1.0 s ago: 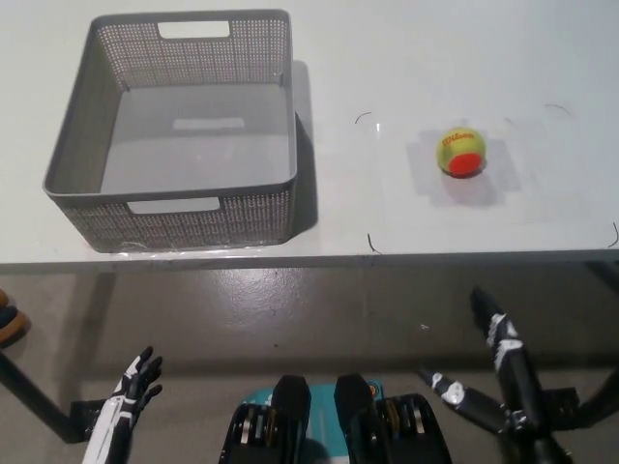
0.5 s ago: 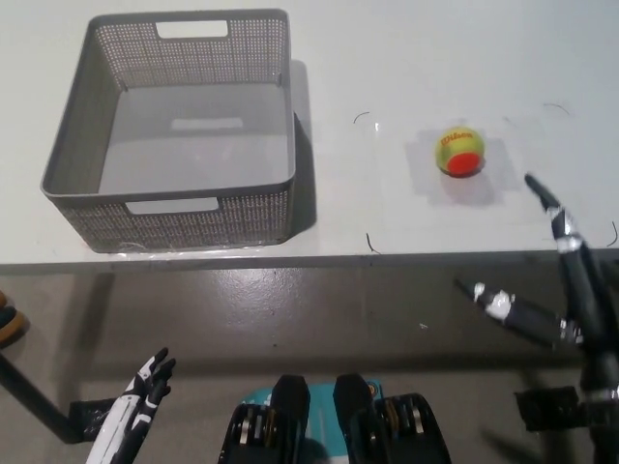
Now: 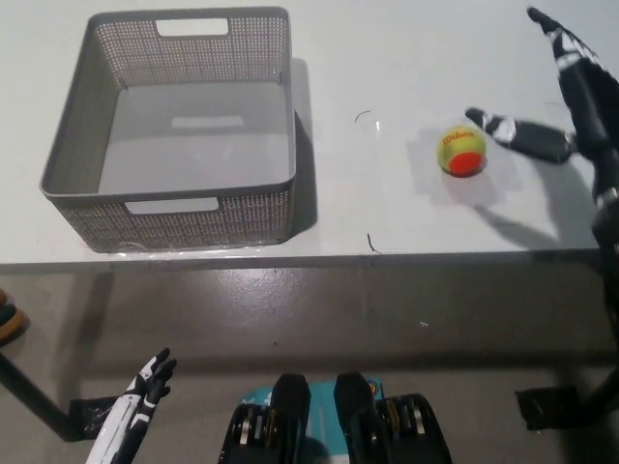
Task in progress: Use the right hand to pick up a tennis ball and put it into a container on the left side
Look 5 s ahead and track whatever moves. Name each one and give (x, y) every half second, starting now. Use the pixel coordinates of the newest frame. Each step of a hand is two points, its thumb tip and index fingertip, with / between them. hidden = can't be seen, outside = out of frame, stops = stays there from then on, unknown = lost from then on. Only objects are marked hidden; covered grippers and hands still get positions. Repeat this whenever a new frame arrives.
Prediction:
yellow and orange tennis ball: (462, 151) (462, 151) (462, 151) (462, 151) (462, 151) (464, 147) (470, 130) (457, 95) (363, 16) (219, 12) (152, 70)
left robot hand: (161, 381)/(168, 350) (163, 379)/(172, 348) (169, 379)/(177, 348) (173, 379)/(179, 348) (172, 379)/(179, 348) (171, 377)/(178, 346) (172, 375)/(179, 344) (172, 371)/(179, 340) (173, 374)/(179, 343) (178, 381)/(182, 351) (184, 384)/(188, 354)
right robot hand: (467, 112)/(529, 10) (444, 92)/(496, 14) (433, 116)/(477, 51) (421, 140)/(462, 83) (426, 164)/(465, 113) (432, 168)/(469, 119) (445, 144)/(468, 106) (431, 106)/(455, 75) (335, 19)/(363, 12) (193, 33)/(210, 0) (131, 97)/(138, 41)

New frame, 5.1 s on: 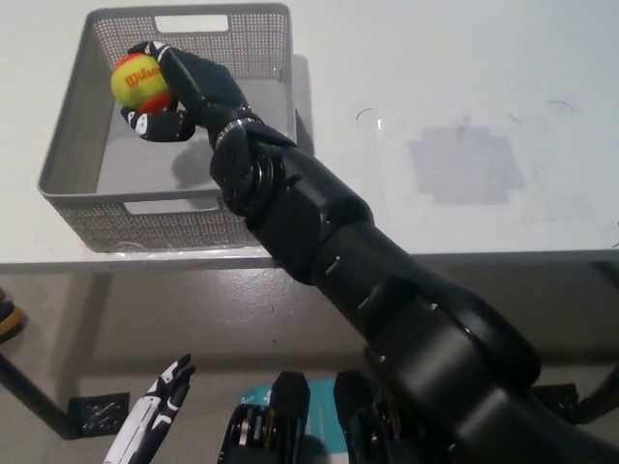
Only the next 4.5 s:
yellow and orange tennis ball: (143, 84) (184, 157) stops
left robot hand: (185, 385)/(190, 355) (186, 384)/(191, 355) (186, 385)/(191, 356) (185, 382)/(190, 355) (183, 371)/(188, 344) (173, 355)/(179, 329) (156, 346)/(163, 319) (155, 362)/(161, 334) (155, 370)/(161, 343) (161, 371)/(162, 342)
right robot hand: (123, 111)/(129, 51) (132, 111)/(160, 23) (175, 19)/(230, 4) (299, 98)/(359, 53) (391, 303)/(440, 205) (409, 391)/(454, 317) (422, 394)/(466, 328) (423, 396)/(465, 330) (417, 406)/(460, 340) (419, 414)/(461, 344)

